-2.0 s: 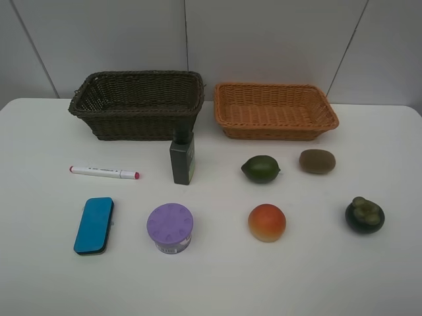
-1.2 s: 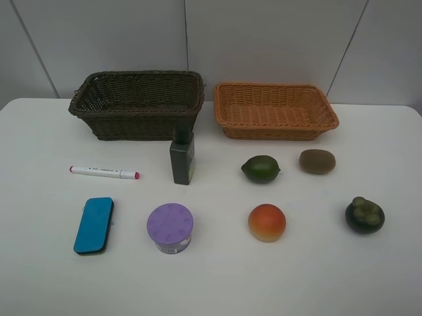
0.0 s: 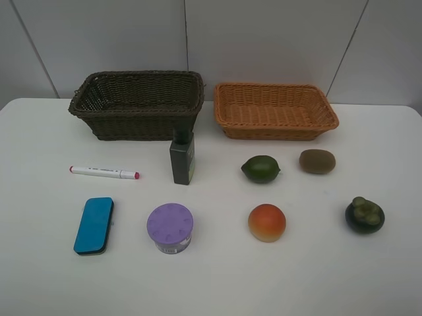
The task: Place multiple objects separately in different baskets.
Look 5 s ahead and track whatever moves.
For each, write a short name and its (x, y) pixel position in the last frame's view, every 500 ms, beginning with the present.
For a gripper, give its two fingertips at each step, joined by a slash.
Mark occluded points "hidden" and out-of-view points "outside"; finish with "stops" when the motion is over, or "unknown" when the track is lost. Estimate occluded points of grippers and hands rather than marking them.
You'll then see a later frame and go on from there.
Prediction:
robot gripper: outside outside outside outside outside (375, 196)/(421, 205) (359, 207)/(411, 209) (349, 217)/(399, 217) (343, 223)/(391, 223) (341, 222)/(386, 223) (345, 222)/(383, 224)

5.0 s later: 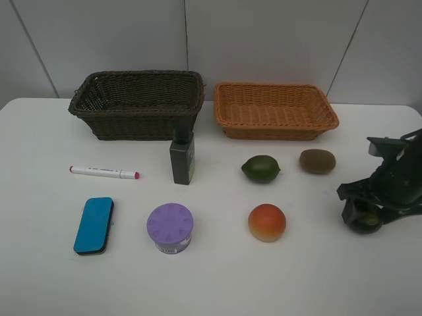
dark mangosteen: (363, 217) (364, 216) (363, 169) (353, 120) (325, 89) (312, 91) (308, 105) (307, 106) (300, 102) stops
robot gripper: (345, 223)/(382, 224) (345, 222)/(383, 223) (345, 175)/(383, 177) (336, 125)/(371, 128) (311, 93)/(342, 96) (298, 95)/(327, 98) (295, 109)/(322, 111) (294, 110)/(321, 112) (291, 110)/(323, 112) (290, 108)/(324, 110) (299, 79)/(335, 80)

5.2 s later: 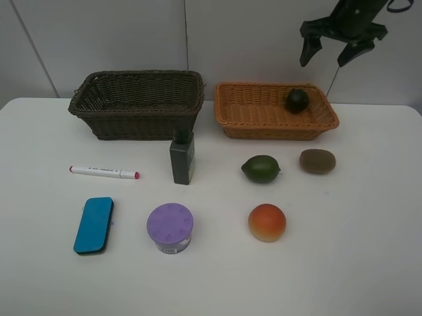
brown kiwi: (317, 161) (317, 161) (317, 161) (317, 161) (317, 161) (317, 161) (317, 162) (315, 163) (318, 157) (329, 133) (336, 107)
robot gripper: (303, 66)/(340, 66) (316, 111)/(355, 109) (325, 150)/(347, 138) (326, 162)/(334, 145) (322, 170)/(327, 151) (320, 175)/(325, 155) (316, 180)/(322, 161) (316, 177)/(320, 163) (318, 171)/(323, 157) (326, 148)/(334, 134) (329, 120)/(345, 110)

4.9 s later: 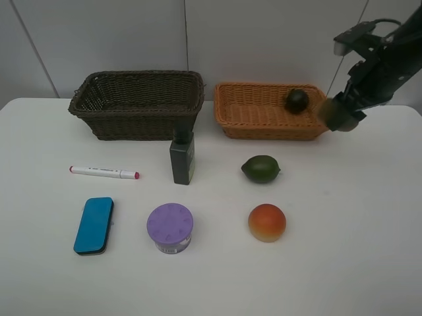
brown kiwi: (337, 115) (335, 81) (311, 95) (306, 105) (307, 110) (301, 117) (301, 117) (301, 117) (301, 117) hidden hidden
robot gripper: (332, 130)/(343, 117) (320, 89)/(351, 88) (297, 99)/(326, 100) (292, 109)/(321, 111) (293, 112)/(323, 113) (290, 111)/(325, 111) (291, 103)/(328, 103) (298, 98)/(339, 94) (288, 131)/(337, 132) (261, 185)/(313, 186) (249, 209)/(301, 211)

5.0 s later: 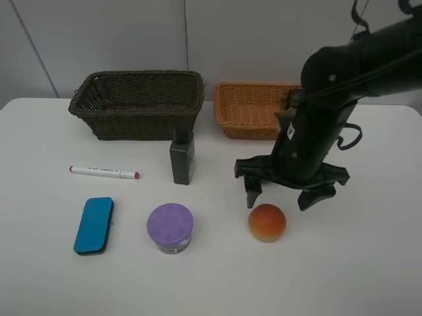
red-orange peach: (267, 223) (267, 223) (267, 223) (266, 223) (265, 224) (266, 217) (273, 181) (288, 100) (281, 101) (274, 105) (270, 109)
robot gripper: (250, 208)/(302, 210) (241, 218)/(292, 221) (239, 224)/(289, 227) (240, 227)/(286, 231) (244, 230)/(283, 233) (247, 225)/(282, 228) (254, 190)/(292, 191) (270, 107)/(307, 111) (265, 108)/(298, 111) (259, 112)/(288, 114) (256, 115)/(283, 117)

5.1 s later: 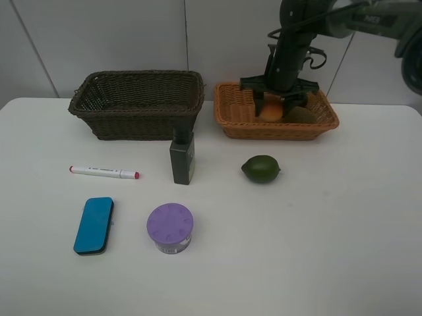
red-orange peach: (270, 109) (272, 118) (271, 118) (271, 118) (271, 118) hidden hidden hidden hidden hidden hidden
robot gripper: (256, 116)/(283, 117) (255, 113)/(290, 113) (253, 108)/(289, 110) (236, 81)/(277, 85) (256, 114)/(297, 106) (263, 141)/(294, 127) (263, 163)/(281, 145) (262, 184)/(268, 163) (262, 185)/(267, 166) (262, 185)/(267, 167) (262, 186)/(266, 169)

